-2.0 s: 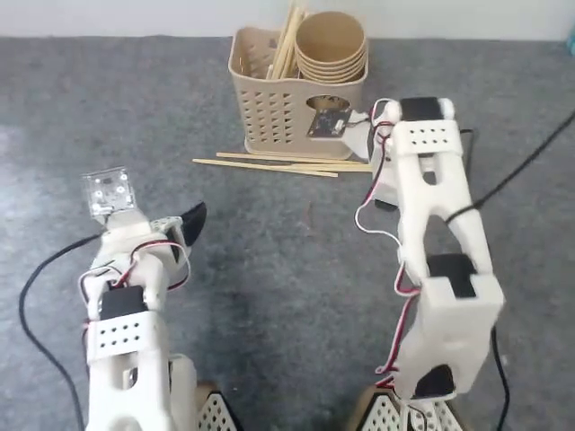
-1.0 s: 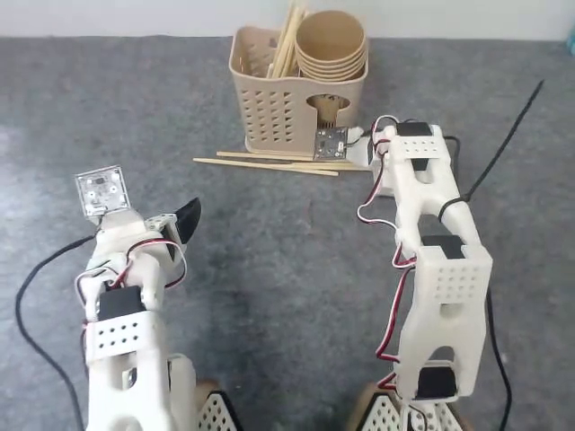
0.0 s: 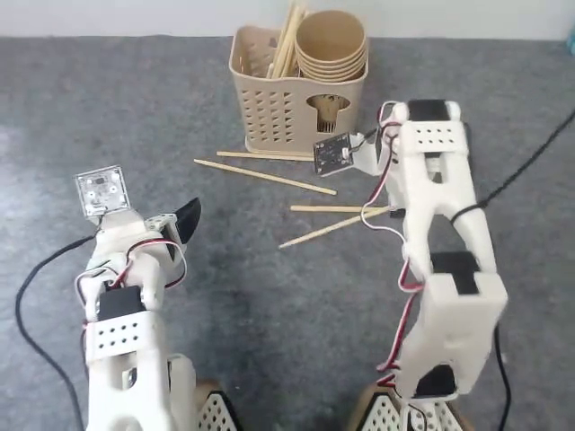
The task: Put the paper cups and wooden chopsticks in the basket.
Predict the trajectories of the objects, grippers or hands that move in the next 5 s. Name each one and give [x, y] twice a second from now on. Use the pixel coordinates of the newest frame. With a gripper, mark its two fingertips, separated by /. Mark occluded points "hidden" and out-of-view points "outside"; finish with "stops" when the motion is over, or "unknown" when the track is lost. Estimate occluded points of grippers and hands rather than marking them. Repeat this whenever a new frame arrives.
wooden chopstick: [365, 209] [350, 162] hidden hidden hidden hidden [293, 74] [299, 78] stops
wooden chopstick: [346, 224] [342, 201] [310, 177] [310, 177] [310, 177] [310, 177] [310, 177] [310, 177] [311, 177] [316, 179] [318, 181]
left gripper: [137, 214]/[198, 197] [137, 214]/[198, 197] [137, 214]/[198, 197] [137, 214]/[198, 197] [159, 204]/[221, 195] [180, 194]/[244, 193] [217, 186]/[280, 192] [271, 180]/[327, 191] [297, 179]/[340, 191] [306, 179]/[336, 189] [311, 182]/[327, 189]
right gripper: [394, 215]/[394, 206] [381, 171]/[382, 162] [304, 85]/[309, 80] [280, 4]/[291, 3] [324, 20]/[344, 19] [367, 36]/[396, 34] [415, 100]/[448, 102] [454, 218]/[482, 225] [428, 248]/[452, 253] stops

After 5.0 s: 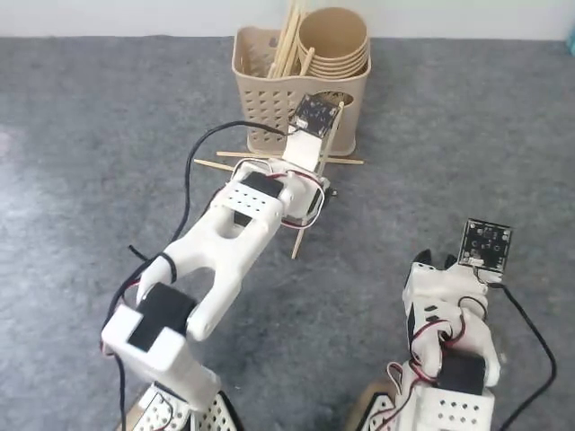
wooden chopstick: [318, 181] [314, 186] [306, 194] [304, 207] [317, 215] [319, 217] [320, 219] [323, 220] [358, 131] [280, 53] [263, 33]
left gripper: [311, 182]/[327, 189] [311, 183]/[336, 192] [307, 183]/[336, 194] [295, 200]/[320, 210] [292, 225]/[318, 237] [298, 227]/[321, 241] [305, 229]/[317, 237] [307, 227]/[314, 233] [314, 171]/[322, 175] [269, 52]/[278, 54] [258, 6]/[268, 6]

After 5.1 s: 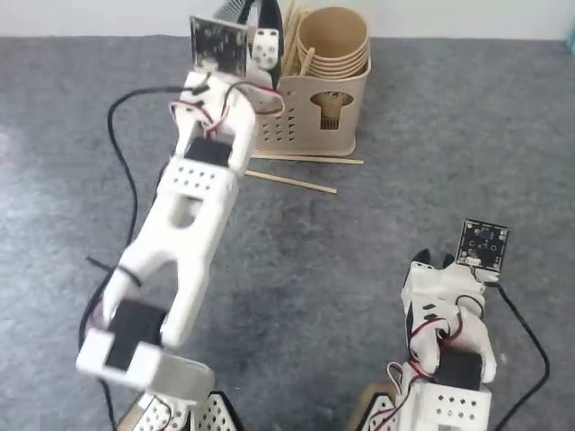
wooden chopstick: [262, 31] [265, 43] [261, 50] [265, 54] stops
wooden chopstick: [265, 177] [265, 177] [265, 177] [265, 177] [265, 176] [267, 170] [268, 170] [250, 194] [241, 202] [238, 204] [232, 208]
wooden chopstick: [290, 158] [290, 158] [290, 158] [290, 158] [290, 158] [290, 158] [290, 158] [290, 158] [303, 161] [313, 163] [313, 163]
left gripper: [257, 0]/[268, 0] [258, 1]/[281, 5] [202, 23]/[265, 32] [188, 122]/[251, 128] [210, 170]/[265, 177] [217, 164]/[267, 166] [218, 166]/[267, 166] [216, 176]/[242, 180] [211, 173]/[224, 178] [208, 174]/[227, 179] [211, 187]/[235, 190]

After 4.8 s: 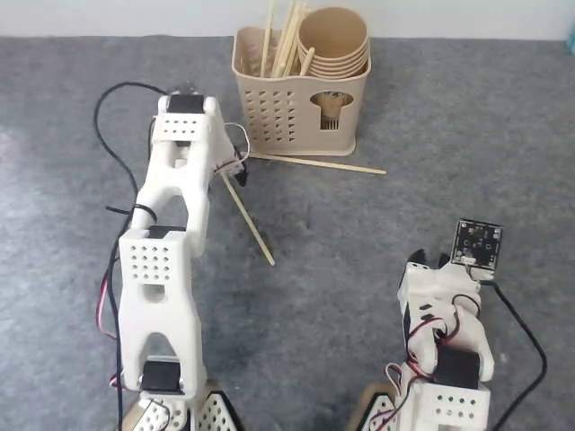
wooden chopstick: [238, 204] [224, 214] [216, 172] [206, 58] hidden hidden hidden [266, 51] stops
left gripper: [210, 182]/[243, 185] [212, 195]/[222, 198] [208, 148]/[216, 148] [201, 22]/[214, 20] [235, 0]/[246, 0] [254, 0]/[265, 0] [241, 0]/[290, 0] [210, 24]/[283, 31] [153, 102]/[236, 103] [119, 187]/[193, 178] [116, 225]/[173, 214]
right gripper: [422, 249]/[444, 253] [422, 249]/[444, 253] [422, 249]/[444, 253] [422, 249]/[444, 253] [422, 251]/[443, 254] [422, 248]/[443, 252] [422, 248]/[443, 252] [420, 254]/[442, 257] [411, 246]/[435, 247] [404, 228]/[430, 226] [399, 223]/[420, 209]

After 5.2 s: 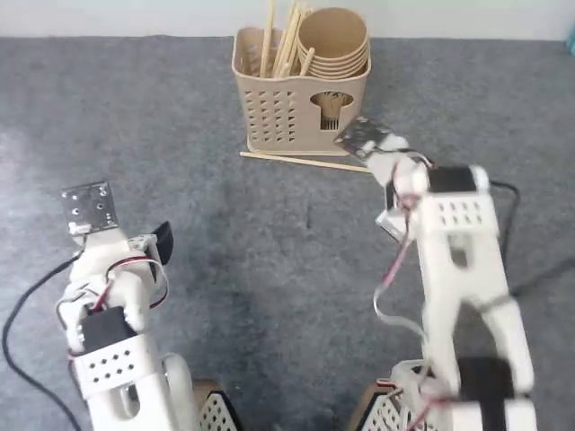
wooden chopstick: [313, 163] [313, 163] [313, 163] [314, 166] [311, 209] [311, 214] [307, 215] [332, 226] [330, 228] stops
left gripper: [117, 232]/[168, 221] [122, 223]/[166, 213] stops
right gripper: [395, 224]/[413, 202] [378, 214]/[384, 181] [369, 205]/[370, 167] [370, 192]/[371, 171] [374, 226]/[375, 216] [388, 230]/[389, 220] [395, 239]/[397, 224] [399, 244]/[402, 226] [344, 239]/[349, 219] [311, 233]/[317, 213] [306, 223]/[312, 209]

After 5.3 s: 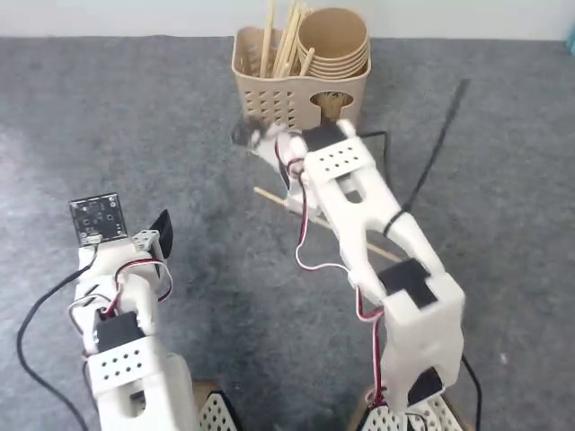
wooden chopstick: [327, 224] [325, 227] [323, 230] [322, 230] [321, 230] hidden hidden hidden hidden [284, 48] [284, 50]
right gripper: [303, 216]/[308, 207] [300, 219]/[307, 207] [296, 221]/[305, 207] [289, 218]/[299, 202] [289, 218]/[295, 207] [286, 175]/[292, 167] [283, 121]/[289, 115] [295, 0]/[305, 0] [282, 0]/[297, 0] [318, 0]/[339, 0] [370, 0]/[388, 0]

